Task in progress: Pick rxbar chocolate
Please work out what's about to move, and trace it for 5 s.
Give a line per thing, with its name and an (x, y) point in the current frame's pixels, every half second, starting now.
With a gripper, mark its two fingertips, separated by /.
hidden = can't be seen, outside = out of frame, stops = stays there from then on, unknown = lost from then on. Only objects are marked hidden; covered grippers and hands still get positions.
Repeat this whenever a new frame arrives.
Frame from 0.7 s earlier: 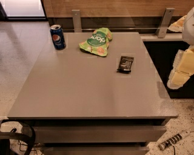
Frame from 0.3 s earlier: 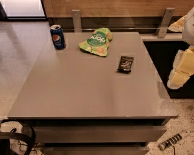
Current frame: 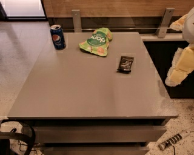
robot gripper: (170, 84)/(170, 27) (150, 72)/(175, 34) (138, 62)/(173, 35) (129, 53)/(167, 35) (120, 44)/(161, 34) (119, 45)/(160, 36) (112, 50)/(152, 44) (108, 56)/(147, 53) (110, 60)/(149, 61) (112, 63)/(148, 65) (119, 62)/(145, 64)

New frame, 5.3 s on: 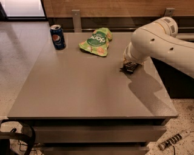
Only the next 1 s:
robot gripper: (125, 62)/(142, 63) (125, 61)/(139, 62) (123, 60)/(135, 60)

